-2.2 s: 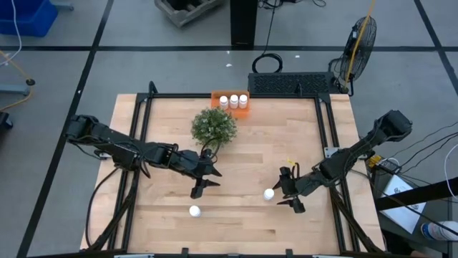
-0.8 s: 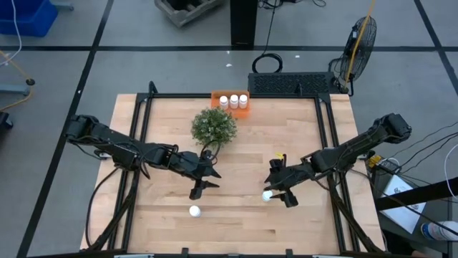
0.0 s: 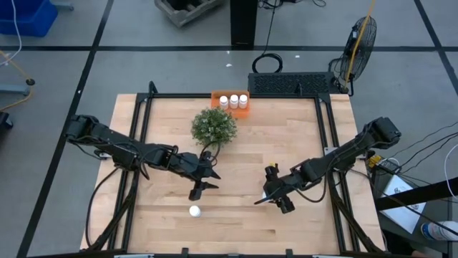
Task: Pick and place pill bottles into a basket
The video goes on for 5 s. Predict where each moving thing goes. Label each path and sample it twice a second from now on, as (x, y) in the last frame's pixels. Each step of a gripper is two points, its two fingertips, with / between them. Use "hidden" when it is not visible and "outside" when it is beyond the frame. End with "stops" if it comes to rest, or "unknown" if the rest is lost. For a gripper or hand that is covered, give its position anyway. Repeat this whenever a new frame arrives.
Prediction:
white pill bottle: (268, 196) (268, 196) (268, 196) (268, 194) (259, 159) (249, 110) (244, 95) (242, 99) (243, 103) (245, 106) (246, 109)
robot's right gripper: (269, 202)/(264, 188) (269, 204)/(265, 193) (269, 203)/(264, 192) (269, 200)/(266, 192) (262, 168)/(259, 160) (251, 110)/(251, 102) (242, 94)/(242, 88) (239, 100)/(239, 95) (242, 107)/(242, 102) (244, 112)/(244, 106) (243, 108)/(242, 97)

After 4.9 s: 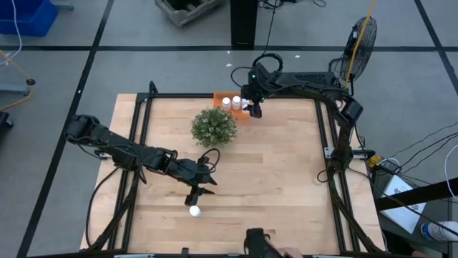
white pill bottle: (195, 211) (195, 211) (195, 211) hidden hidden hidden hidden hidden (208, 113) (209, 86) (219, 85)
robot's left gripper: (217, 185)/(215, 194) (203, 187)/(201, 196) (198, 199)/(194, 208) (194, 200)/(187, 216) (195, 200)/(188, 215) (200, 202)/(193, 216) (199, 204)/(194, 215) (201, 192)/(197, 200) (211, 121)/(210, 130) (206, 74)/(207, 82) (222, 77)/(223, 84)
robot's right gripper: (243, 109)/(243, 99) (251, 122)/(250, 111) (257, 146)/(255, 135) (251, 130)/(251, 118) (248, 129)/(250, 118) (248, 130)/(249, 119) (248, 130)/(249, 119) (251, 131)/(252, 120) (256, 132)/(256, 122) (251, 140)/(252, 129) (246, 146)/(247, 135)

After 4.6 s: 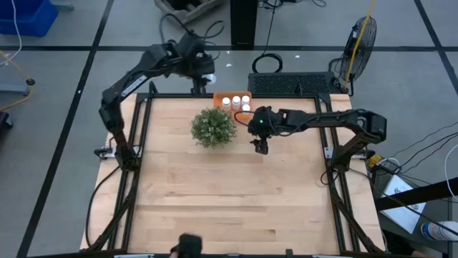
white pill bottle: (210, 79) (221, 86) (226, 92) (227, 96) (229, 99) (231, 101) (232, 103) (233, 107) (233, 108) stops
robot's left gripper: (209, 72)/(210, 80) (224, 80)/(224, 87) (227, 86)/(226, 93) (229, 91)/(228, 98) (231, 95)/(230, 102) (233, 96)/(232, 103) (233, 100)/(232, 106) (233, 105)/(232, 111) (233, 108)/(232, 114) stops
robot's right gripper: (250, 142)/(251, 131) (246, 146)/(247, 135) (254, 143)/(256, 133) (257, 142)/(260, 133) (256, 139)/(258, 129) (255, 141)/(257, 131) (253, 140)/(255, 129) (251, 134)/(252, 122) (260, 140)/(259, 127) stops

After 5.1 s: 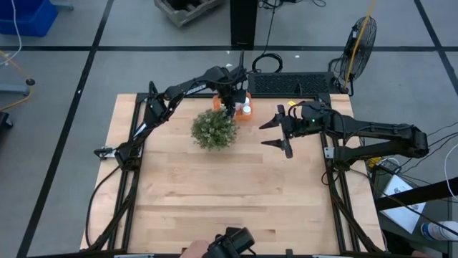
robot's left gripper: (234, 107)/(233, 116) (232, 96)/(232, 107) (220, 104)/(217, 117) (204, 174)/(190, 187) (179, 203)/(163, 213) (179, 191)/(168, 204) (171, 186)/(162, 198) (169, 182)/(160, 194) (167, 180)/(158, 192) (168, 183)/(159, 195) (170, 181)/(162, 193)
robot's right gripper: (262, 142)/(260, 129) (261, 141)/(260, 128) (261, 139)/(260, 126) (261, 144)/(259, 131) (262, 154)/(259, 141) (260, 154)/(258, 141) (260, 154)/(257, 141) (260, 154)/(257, 141) (262, 164)/(258, 151) (267, 178)/(262, 166) (280, 189)/(275, 176)

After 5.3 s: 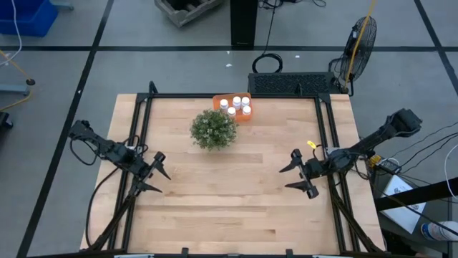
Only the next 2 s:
robot's right gripper: (285, 186)/(280, 173) (291, 183)/(286, 170) (299, 178)/(293, 165) stops

